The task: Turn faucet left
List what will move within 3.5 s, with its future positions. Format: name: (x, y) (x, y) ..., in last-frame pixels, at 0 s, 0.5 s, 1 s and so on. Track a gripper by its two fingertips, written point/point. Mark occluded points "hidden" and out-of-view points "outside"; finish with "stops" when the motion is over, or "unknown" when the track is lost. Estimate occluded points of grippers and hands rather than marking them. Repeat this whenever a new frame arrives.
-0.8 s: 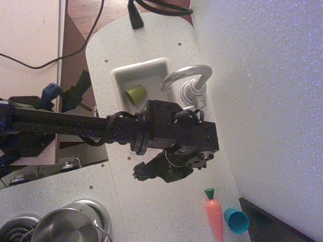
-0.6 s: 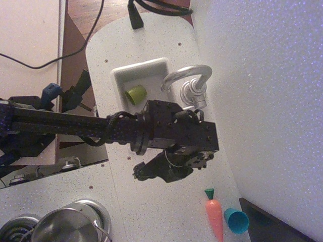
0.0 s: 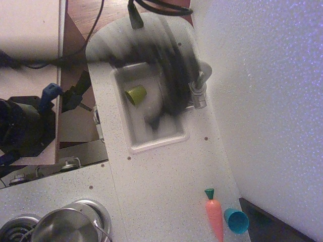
silver faucet: (191, 85) (192, 81) stops
black robot gripper: (148, 120)/(154, 129) (155, 101)/(161, 111) (158, 92)/(164, 102) (150, 142)/(155, 151) (143, 187)/(146, 195) (142, 184)/(146, 191) stops

